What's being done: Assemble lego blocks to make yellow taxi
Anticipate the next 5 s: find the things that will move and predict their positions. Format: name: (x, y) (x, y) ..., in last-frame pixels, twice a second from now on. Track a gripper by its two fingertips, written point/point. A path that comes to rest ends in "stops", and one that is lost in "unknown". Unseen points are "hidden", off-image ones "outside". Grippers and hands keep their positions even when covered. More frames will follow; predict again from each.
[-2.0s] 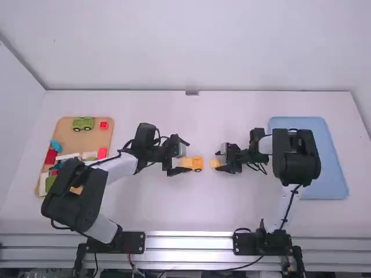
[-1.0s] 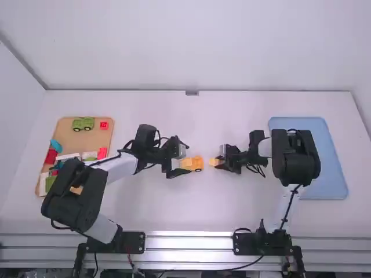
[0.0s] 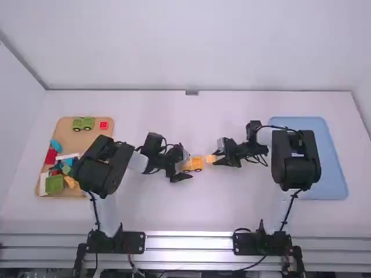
small yellow lego brick: (212, 159) (203, 158) (203, 155) (203, 153) (199, 155) (201, 160) (199, 165) stops
robot's left gripper: (190, 156)/(192, 176) (192, 159)/(193, 175) (191, 158)/(193, 176) (191, 161)/(192, 173) (191, 160)/(192, 172) (191, 162)/(192, 174) stops
robot's right gripper: (213, 163)/(212, 156) (206, 161)/(205, 155) (205, 158)/(204, 152) (204, 157)/(204, 151) (200, 158)/(200, 152) (202, 163)/(202, 156) (199, 169)/(199, 162) (200, 170)/(200, 164) (199, 170)/(199, 164) (199, 172)/(199, 157) (200, 162)/(200, 162)

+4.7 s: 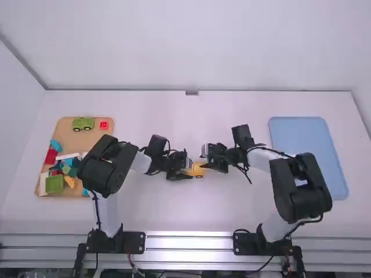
robot's left gripper: (193, 164)/(192, 177) (193, 165)/(192, 178) (192, 165)/(192, 178) (192, 164)/(192, 176) (192, 162)/(192, 175) (191, 158)/(191, 171) (188, 155)/(188, 175) (166, 137)/(174, 156) (135, 135)/(159, 138) (87, 150)/(115, 137) (39, 191)/(55, 164)
robot's right gripper: (200, 167)/(200, 157) (198, 165)/(198, 165) (197, 165)/(197, 165) (197, 163)/(197, 163) (197, 161)/(197, 158) (205, 148)/(217, 129) (207, 149)/(220, 132) (207, 144)/(222, 127) (209, 138)/(225, 122) (209, 137)/(225, 120) (209, 134)/(225, 118)

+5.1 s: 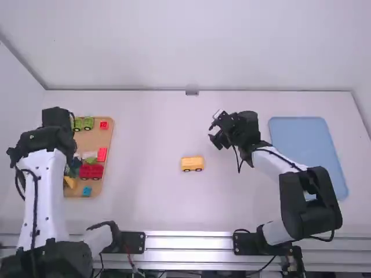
yellow curved lego roof piece: (70, 182) (70, 182) (70, 182) (71, 182) hidden hidden hidden hidden hidden (141, 121) (165, 119)
robot's left gripper: (39, 186)/(53, 158) (49, 189)/(68, 167) (63, 186)/(81, 171) (66, 186)/(79, 176) (71, 189)/(82, 180) (70, 190)/(79, 182) (73, 189)/(78, 184) (74, 188)/(78, 184) (71, 165)/(76, 162) (127, 131)/(131, 132) (165, 124)/(169, 127)
robot's right gripper: (209, 134)/(225, 117) (209, 133)/(224, 116) (209, 131)/(224, 114) (209, 130)/(224, 113) (209, 131)/(224, 113) (209, 131)/(224, 113) (209, 131)/(224, 113) (209, 131)/(224, 113) (204, 131)/(219, 115) (193, 120)/(206, 103) (187, 116)/(194, 105)

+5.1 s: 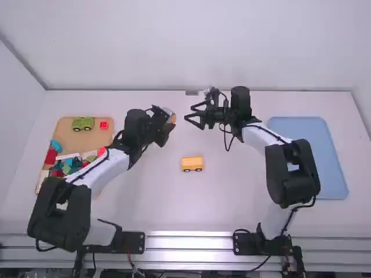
yellow curved lego roof piece: (171, 119) (176, 116) (180, 114) (183, 112) (184, 112) (186, 111) (195, 110) (218, 127) (222, 145) (224, 164) (221, 164)
robot's left gripper: (169, 122)/(173, 125) (178, 117)/(182, 119) (186, 119)/(190, 121) (181, 116)/(185, 118) (183, 116)/(187, 118) (182, 115)/(189, 119) (174, 119)/(193, 128) (166, 126)/(185, 136) (163, 112)/(182, 127) (148, 116)/(170, 132) (148, 116)/(170, 132)
robot's right gripper: (186, 117)/(192, 107) (179, 117)/(185, 109) (178, 115)/(183, 109) (178, 114)/(183, 108) (178, 113)/(183, 108) (179, 112)/(182, 109) (192, 105)/(196, 103) (212, 124)/(217, 121) (216, 146)/(218, 140) (219, 166)/(219, 161) (218, 171)/(216, 157)

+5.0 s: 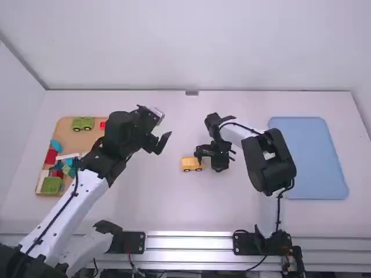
yellow curved lego roof piece: (221, 164) (221, 164) (221, 164) (221, 164) (221, 164) (221, 164) (221, 164) (221, 164) (221, 164) (220, 162) (217, 155)
robot's left gripper: (148, 116)/(170, 132) (142, 117)/(165, 132) (144, 120)/(164, 138) (175, 134)/(181, 158) (187, 149)/(185, 173) (188, 147)/(185, 171) (188, 147)/(185, 172) (188, 147)/(186, 171) (187, 148)/(185, 172) (188, 154)/(187, 175) (189, 151)/(191, 173)
robot's right gripper: (218, 171)/(216, 157) (212, 162)/(212, 143) (220, 145)/(225, 124) (230, 149)/(237, 129) (221, 158)/(223, 136) (221, 167)/(223, 145) (221, 173)/(221, 154) (222, 169)/(222, 158) (221, 166)/(221, 160) (222, 163)/(222, 157) (219, 158)/(218, 152)

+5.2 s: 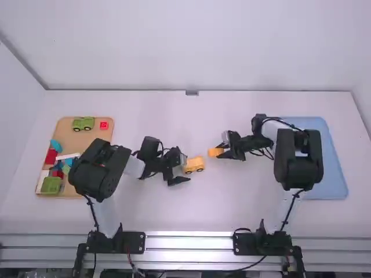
yellow curved lego roof piece: (216, 152) (212, 153) (211, 152) (211, 152) (211, 152) (211, 147) (207, 150) (201, 155) (198, 160) (197, 161) (197, 163)
robot's left gripper: (187, 158)/(190, 179) (188, 153)/(191, 174) (188, 157)/(193, 176) (190, 154)/(195, 174) (191, 159)/(194, 169) stops
robot's right gripper: (217, 156)/(216, 150) (212, 157)/(211, 150) (212, 156)/(211, 150) (212, 155)/(211, 149) (212, 155)/(211, 149) (212, 151)/(211, 144) (206, 153)/(206, 147) (201, 162)/(201, 155) (195, 163)/(196, 156) (195, 163)/(196, 157) (195, 166)/(195, 160)

